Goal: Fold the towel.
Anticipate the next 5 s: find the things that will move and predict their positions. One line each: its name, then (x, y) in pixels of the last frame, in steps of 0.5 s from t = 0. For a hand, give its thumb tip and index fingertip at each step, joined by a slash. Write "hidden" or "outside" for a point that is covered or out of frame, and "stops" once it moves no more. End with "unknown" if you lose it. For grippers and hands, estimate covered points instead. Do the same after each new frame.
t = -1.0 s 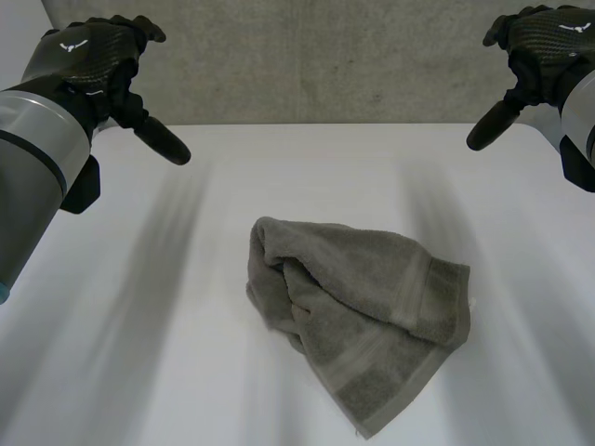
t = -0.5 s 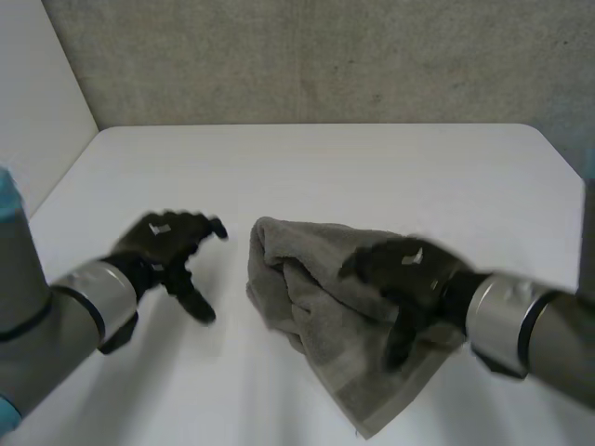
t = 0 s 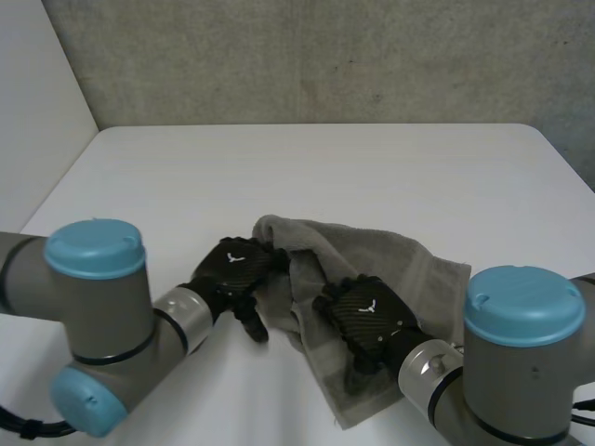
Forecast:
gray towel: (356, 308) (363, 281) (335, 149) (314, 218) (306, 252) (298, 268) (293, 276) (293, 276) (293, 238) (294, 143) (295, 98)
left black robot hand: (262, 338)/(286, 263) (293, 314)/(313, 253) (215, 99)/(213, 76) (168, 192)/(170, 171) (162, 222)/(160, 157) (172, 253)/(192, 142) (217, 289)/(243, 161) (260, 291)/(276, 234) (285, 292)/(296, 278) outside outside
right black robot hand: (353, 389)/(315, 306) (383, 331)/(370, 295) (422, 110)/(411, 76) (423, 185)/(412, 157) (419, 238)/(409, 213) (419, 247)/(411, 224) (419, 251)/(412, 228) (420, 254)/(411, 231) (420, 256)/(411, 232) outside outside

